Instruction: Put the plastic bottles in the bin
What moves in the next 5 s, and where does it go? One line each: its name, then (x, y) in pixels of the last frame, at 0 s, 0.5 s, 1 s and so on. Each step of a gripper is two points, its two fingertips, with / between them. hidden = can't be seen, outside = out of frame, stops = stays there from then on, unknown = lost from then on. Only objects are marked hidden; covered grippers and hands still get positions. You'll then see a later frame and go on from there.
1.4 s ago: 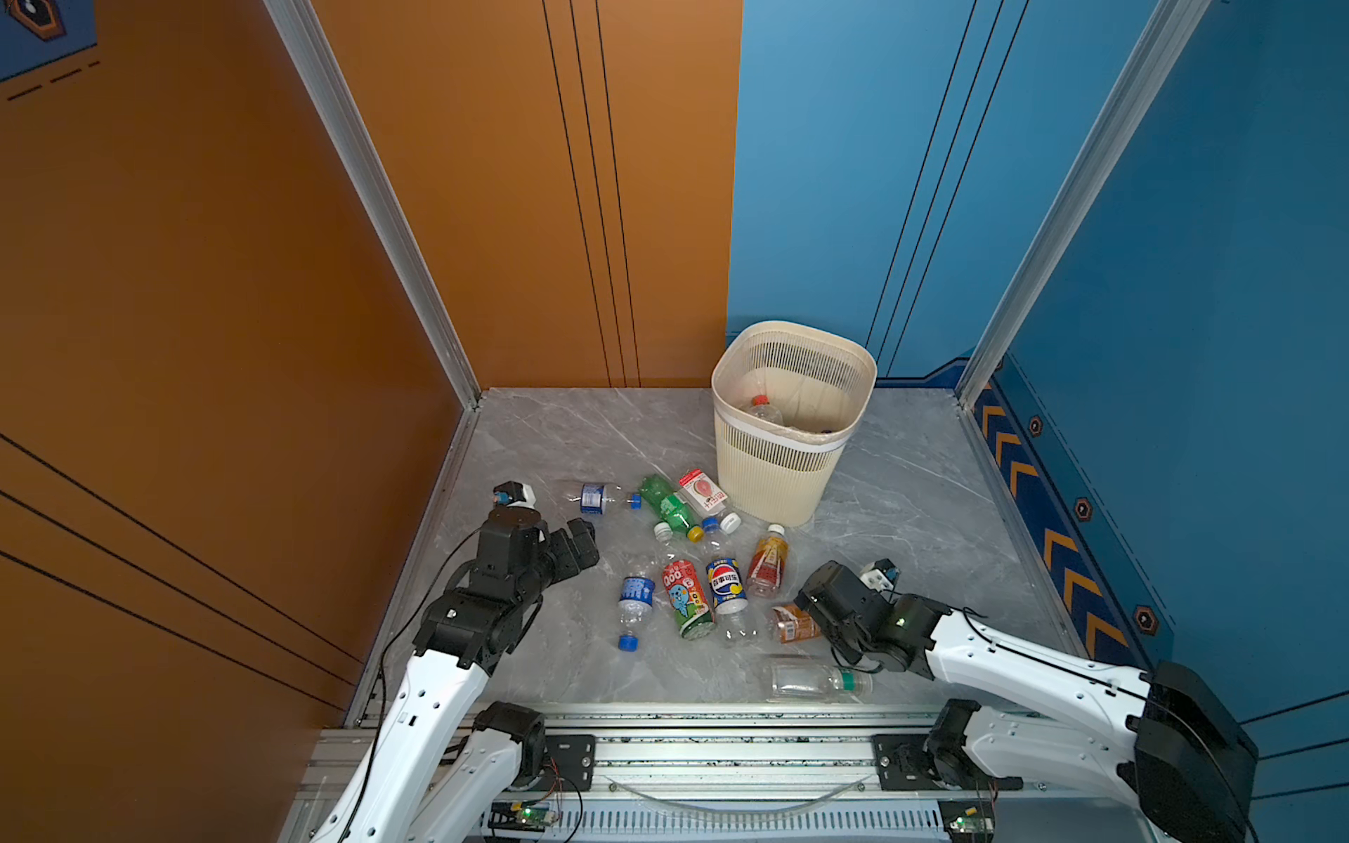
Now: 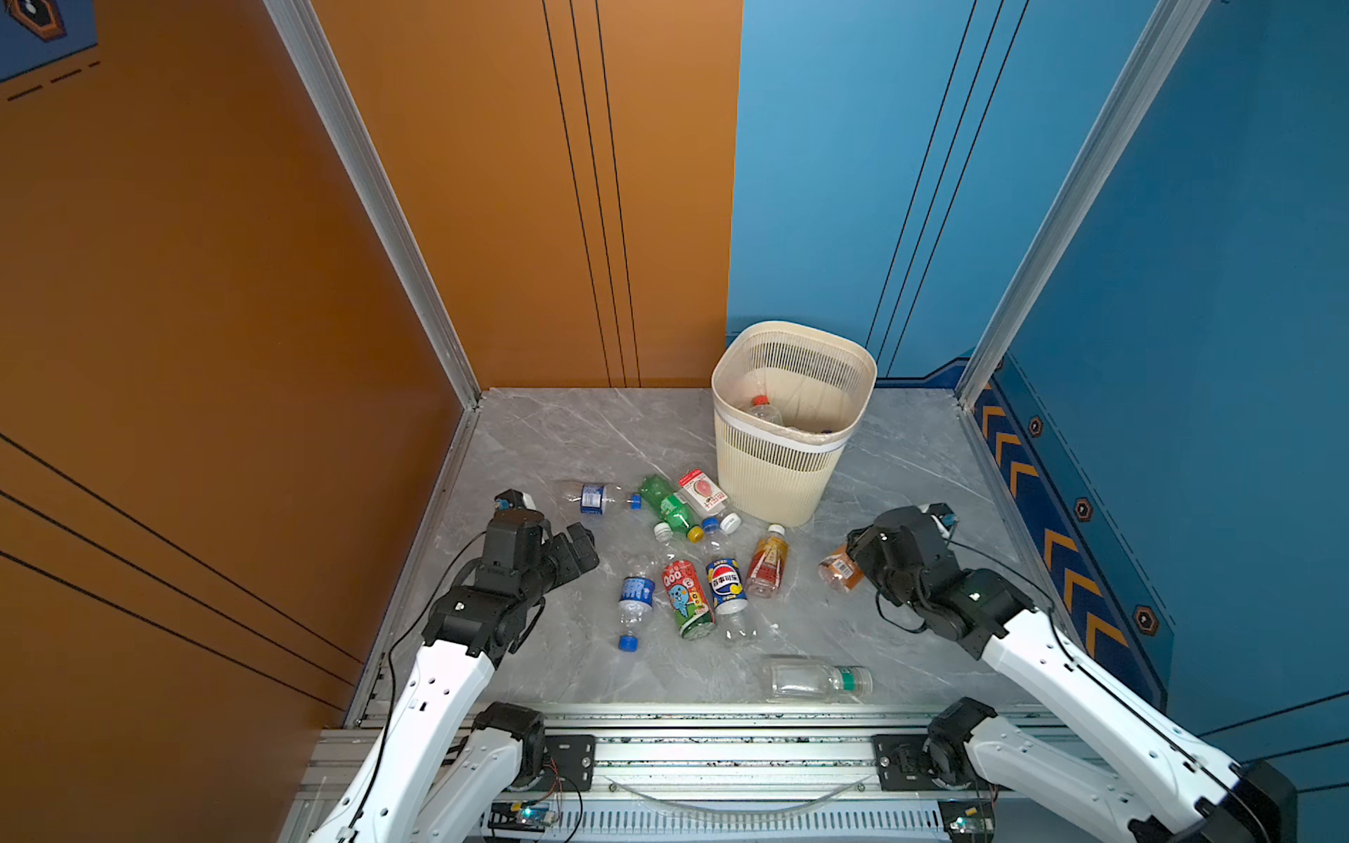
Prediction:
brown label bottle: (854, 563) (835, 510) (816, 457) (797, 405) (795, 420) stops
clear water bottle with blue cap: (634, 605) (634, 605) (634, 605) (634, 605) (634, 605) (634, 605) (635, 604) (637, 603) (631, 590) (650, 515) (691, 386)
robot's left gripper: (541, 559)/(591, 536) (542, 565)/(591, 540) (543, 569)/(591, 542) (543, 569)/(590, 542) (546, 574)/(593, 548) (574, 595)/(623, 575) (597, 604)/(647, 593) (611, 597)/(650, 590) (616, 595)/(645, 590) (617, 502)/(644, 499) (683, 374)/(710, 378)
robot's right gripper: (852, 535)/(872, 558) (878, 398)/(902, 415) (812, 342)/(837, 353) (794, 352)/(836, 370) (825, 415)/(877, 432) (832, 476)/(880, 496) (835, 471)/(883, 493) (843, 468)/(890, 493) (846, 468)/(893, 493) (851, 470)/(896, 497) (862, 472)/(907, 500)

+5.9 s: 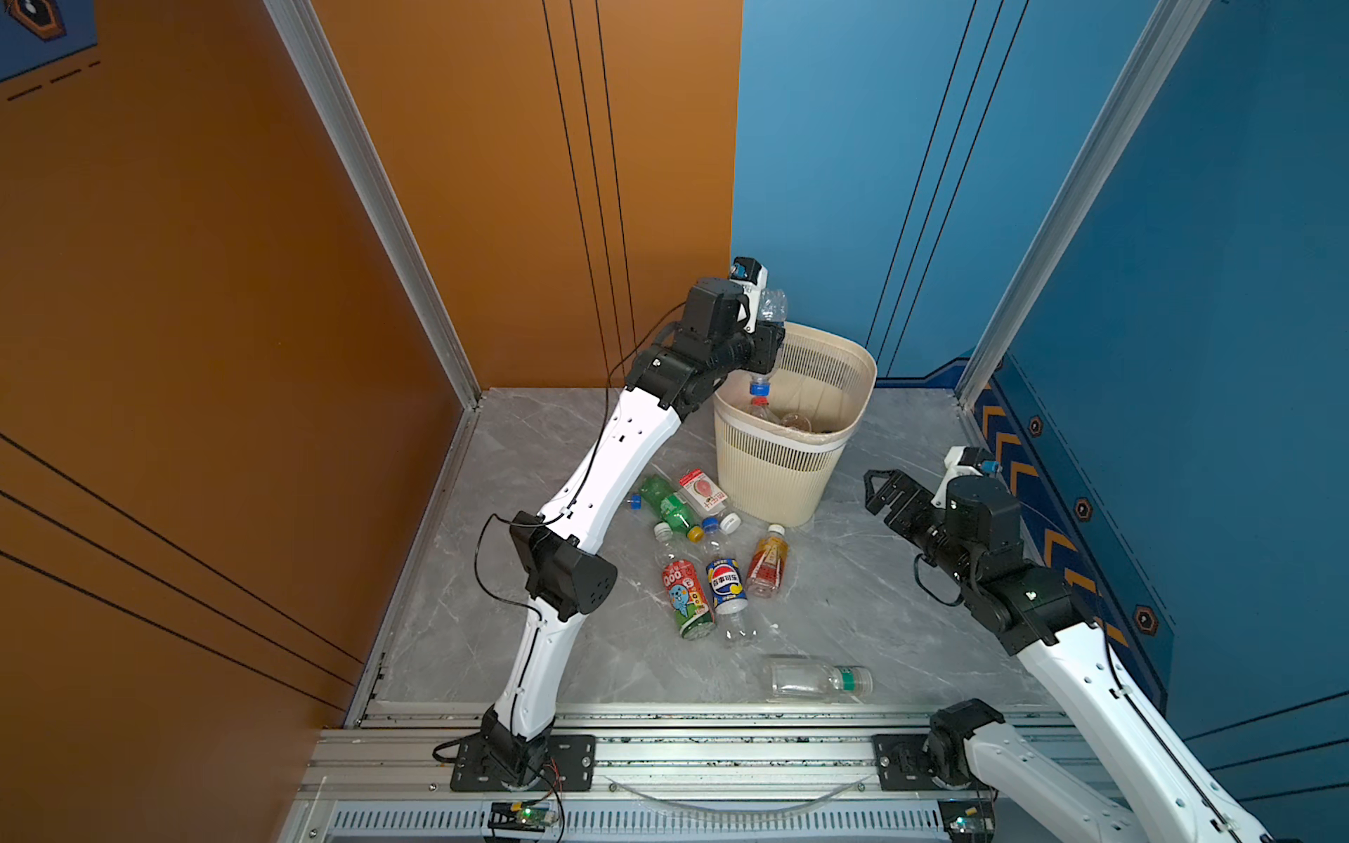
clear water bottle with blue cap: (767, 341) (780, 413) stops
clear bottle with green neck band: (814, 679) (814, 679) (814, 679) (814, 679) (814, 679) (812, 676) (809, 673) (806, 669) (815, 584) (823, 414) (814, 355)
robot's left gripper: (758, 327)/(782, 331) (738, 329)/(790, 337) (681, 335)/(740, 345) (587, 432)/(646, 433) (555, 461)/(614, 457) (538, 472)/(598, 465) (534, 482)/(593, 473) (528, 487)/(586, 476) (532, 522)/(586, 505) (527, 554)/(579, 532) (528, 562)/(578, 538)
robot's right gripper: (868, 475)/(911, 505) (867, 477)/(910, 508) (822, 545)/(873, 559) (787, 687)/(832, 649) (784, 707)/(826, 659) (785, 695)/(829, 653) (780, 703)/(823, 659) (795, 683)/(822, 661) (794, 604)/(826, 590) (809, 417)/(846, 410) (794, 358)/(829, 351)

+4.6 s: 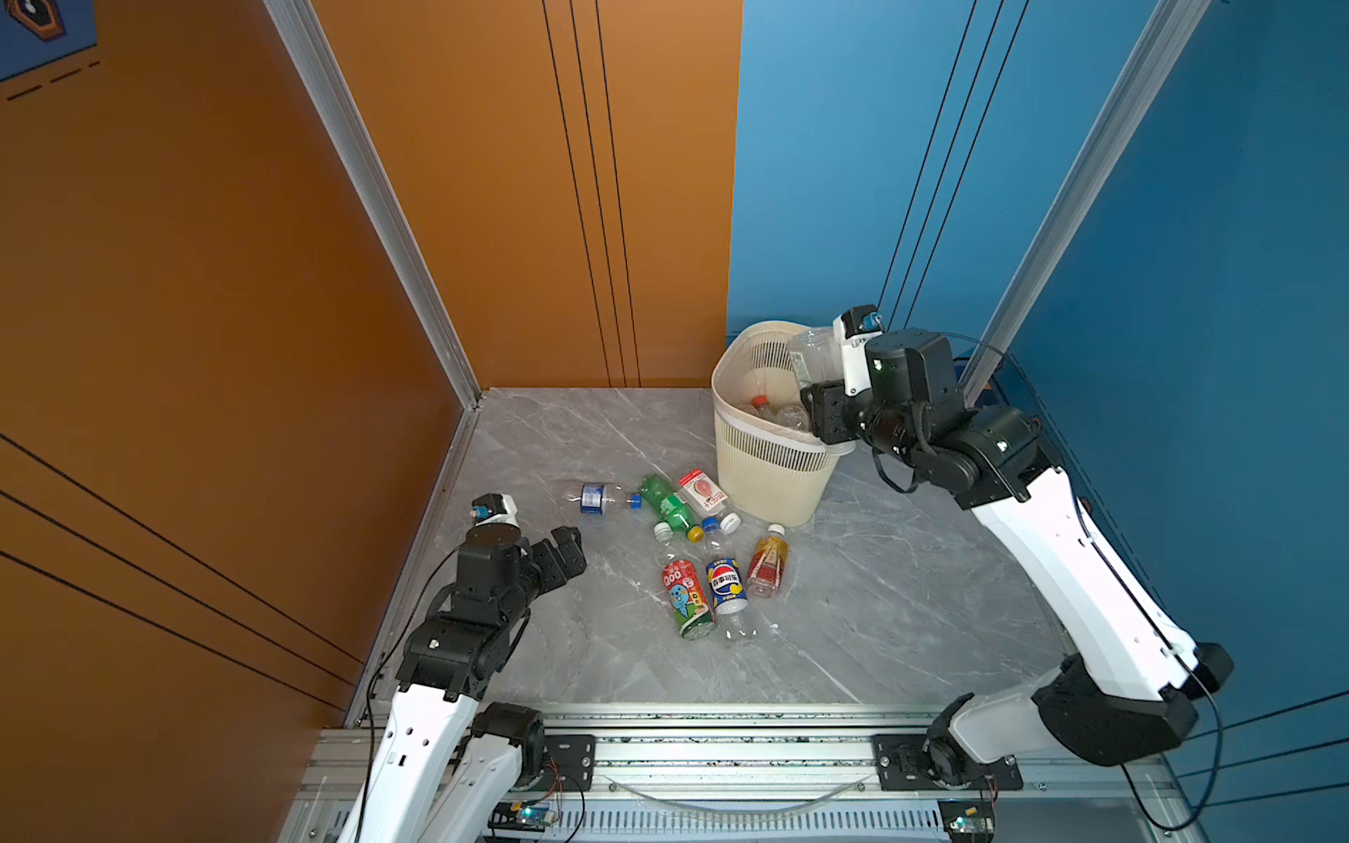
clear bottle with green neck band: (824, 377) (812, 350) (799, 413) (822, 415) stops
bottle with red and green label: (683, 586) (683, 586) (683, 586) (683, 586) (683, 586) (683, 586) (681, 586) (676, 588) (668, 578) (649, 485) (706, 371)
robot's left gripper: (526, 555)/(577, 533) (528, 563)/(578, 538) (530, 563)/(579, 538) (538, 570)/(586, 543) (574, 584)/(617, 560) (626, 589)/(669, 573) (651, 585)/(694, 571) (658, 591)/(692, 580) (657, 581)/(684, 571) (639, 489)/(667, 481) (696, 378)/(726, 374)
robot's right gripper: (804, 394)/(841, 388) (797, 357)/(831, 350) (781, 365)/(840, 354) (831, 421)/(894, 419) (840, 470)/(898, 476) (839, 481)/(898, 488) (846, 483)/(905, 491) (850, 485)/(908, 494) stops

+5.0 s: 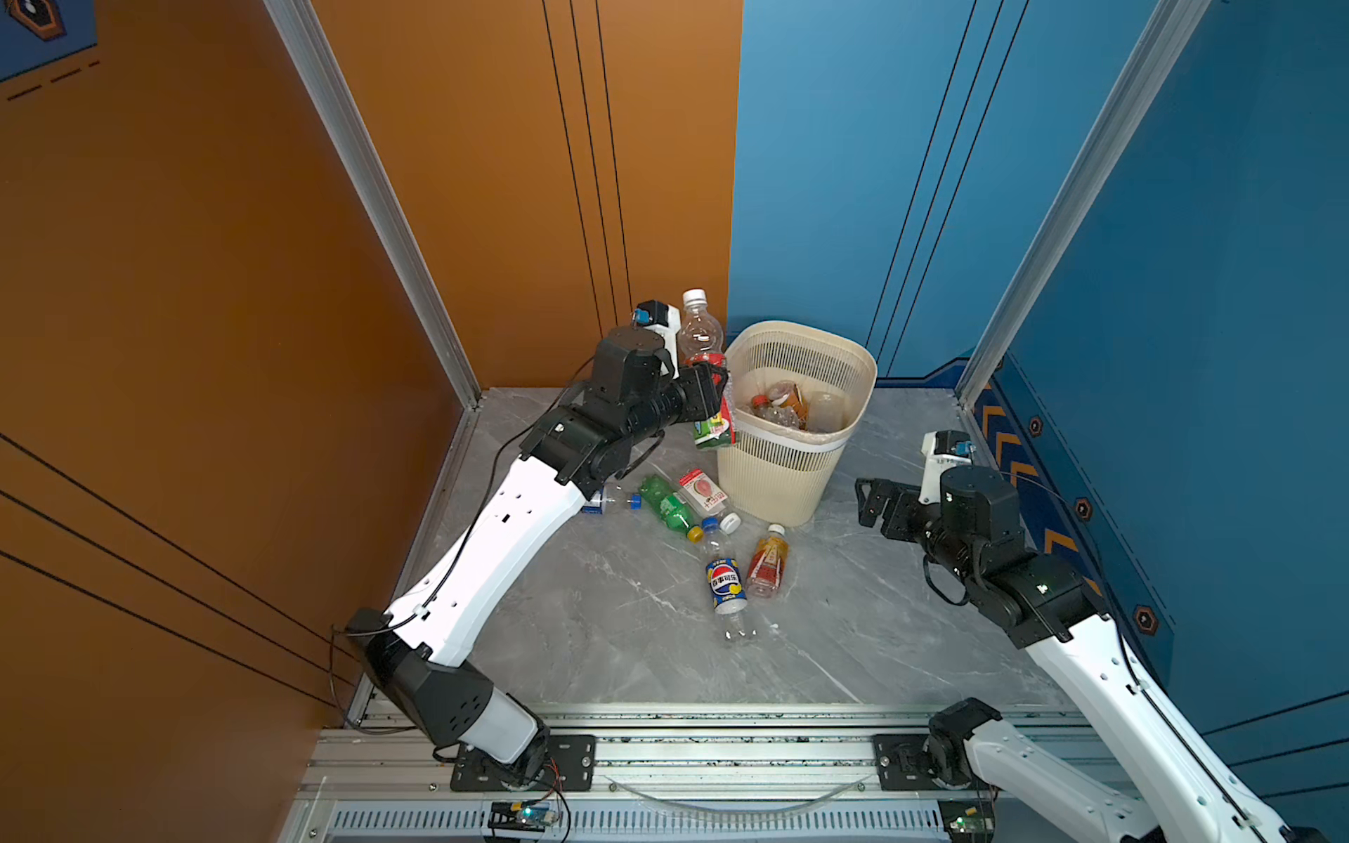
bottle with red and green label: (706, 371) (758, 347) (783, 369) (799, 407) stops
bottle with red and yellow label: (767, 561) (767, 561) (767, 561) (767, 561) (767, 561) (767, 561) (767, 561) (767, 561) (769, 561) (801, 547) (863, 479)
robot's left gripper: (696, 378)/(726, 374) (755, 345)/(781, 337) (778, 360)/(803, 350) (770, 359)/(817, 342) (652, 381)/(711, 379) (546, 524)/(600, 505) (531, 540)/(582, 514) (527, 550)/(576, 523) (525, 556)/(573, 527) (529, 564)/(575, 534) (533, 567)/(577, 536)
robot's right gripper: (858, 483)/(916, 493) (860, 483)/(918, 493) (866, 481)/(923, 492) (871, 483)/(929, 496) (867, 488)/(924, 503) (797, 524)/(853, 528) (751, 552)/(806, 558) (745, 553)/(793, 563) (752, 561)/(785, 568) (779, 549)/(806, 557) (870, 496)/(898, 508)

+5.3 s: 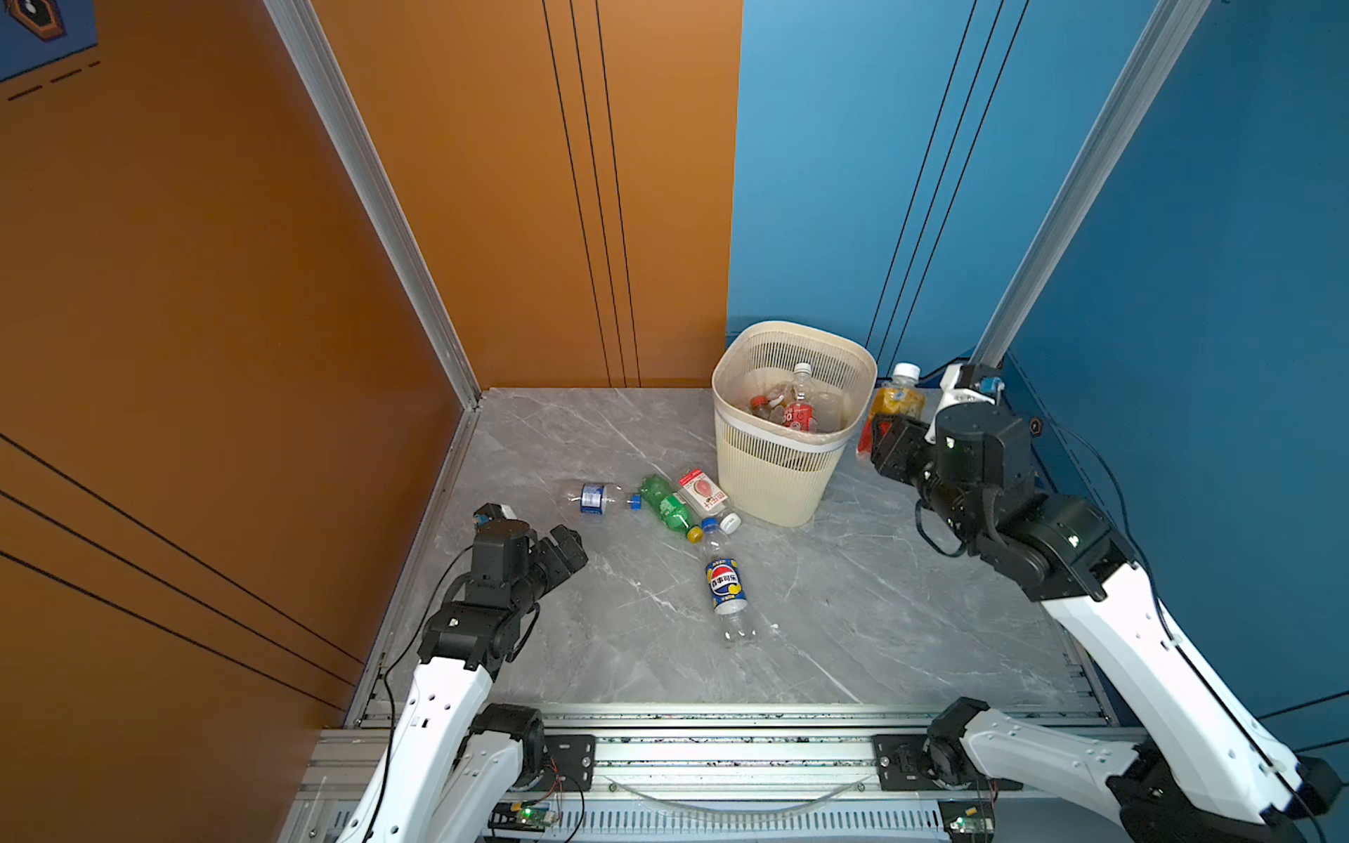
bottle with red and yellow label: (890, 413) (859, 383) (828, 398) (827, 414) stops
Pepsi bottle: (725, 584) (725, 584) (725, 584) (725, 584) (725, 584) (725, 584) (725, 584) (725, 583) (722, 578) (674, 513) (684, 396)
robot's left gripper: (533, 567)/(577, 536) (531, 567)/(575, 535) (531, 568)/(575, 536) (535, 570)/(577, 537) (591, 583)/(637, 558) (671, 582)/(722, 571) (695, 582)/(745, 573) (710, 594)/(747, 588) (713, 586)/(741, 581) (663, 532)/(694, 526) (663, 409)/(698, 409)
robot's right gripper: (877, 419)/(908, 430) (834, 374)/(862, 383) (827, 362)/(876, 378) (879, 428)/(935, 448) (877, 472)/(930, 496) (890, 479)/(942, 506) (900, 484)/(951, 513) stops

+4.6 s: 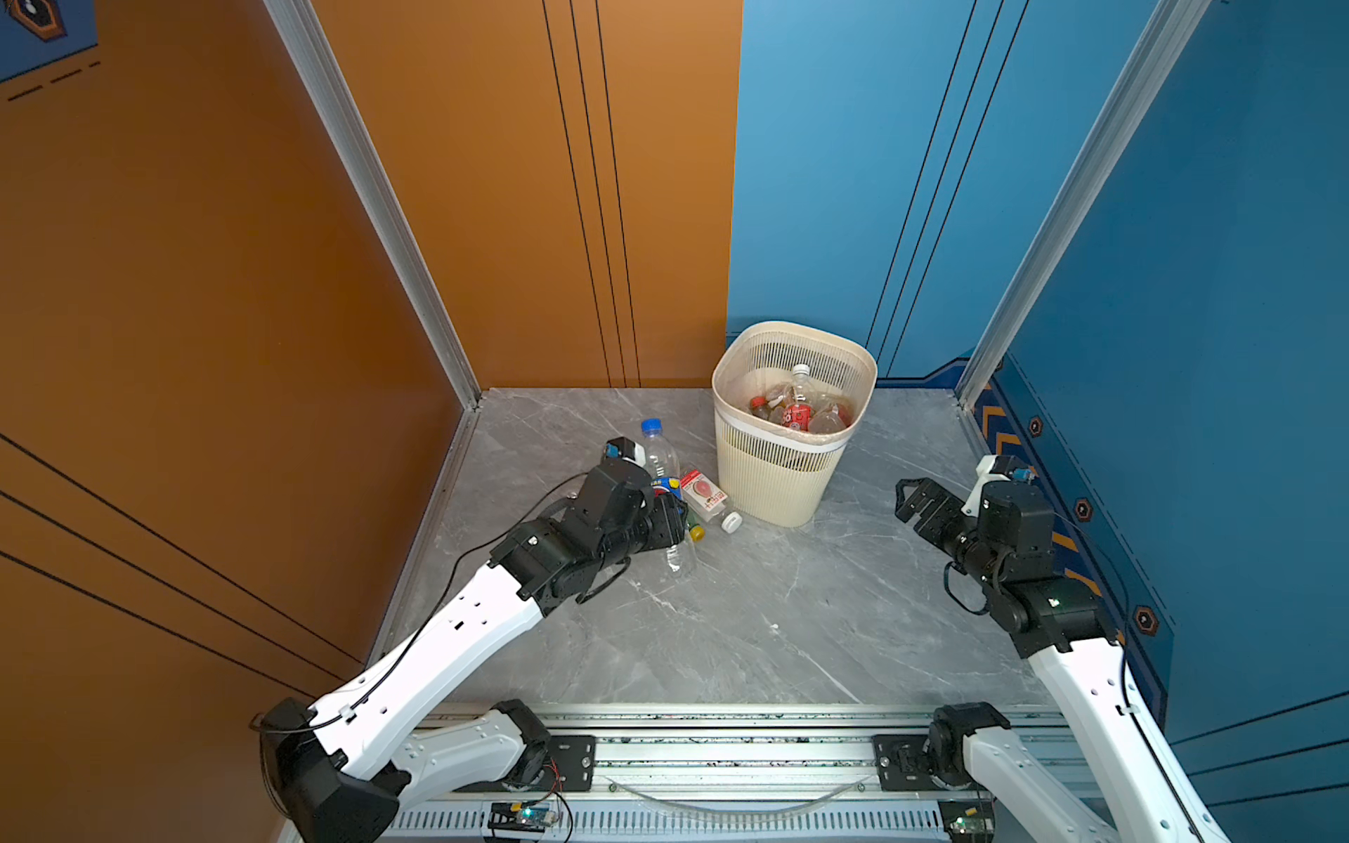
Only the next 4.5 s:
Pepsi bottle: (664, 497) (689, 371) (758, 327) (770, 345) (774, 388) stops
robot's left gripper: (655, 514)/(687, 508) (677, 386)/(713, 386) (751, 334)/(783, 333) (751, 342)/(801, 337) (721, 338)/(778, 337) (563, 512)/(617, 498) (519, 556)/(568, 527) (511, 573)/(557, 539) stops
robot's right gripper: (900, 484)/(946, 515) (904, 484)/(950, 515) (908, 485)/(953, 516) (909, 484)/(955, 516) (908, 485)/(954, 517) (854, 498)/(903, 518) (682, 534)/(738, 519) (641, 524)/(688, 506) stops

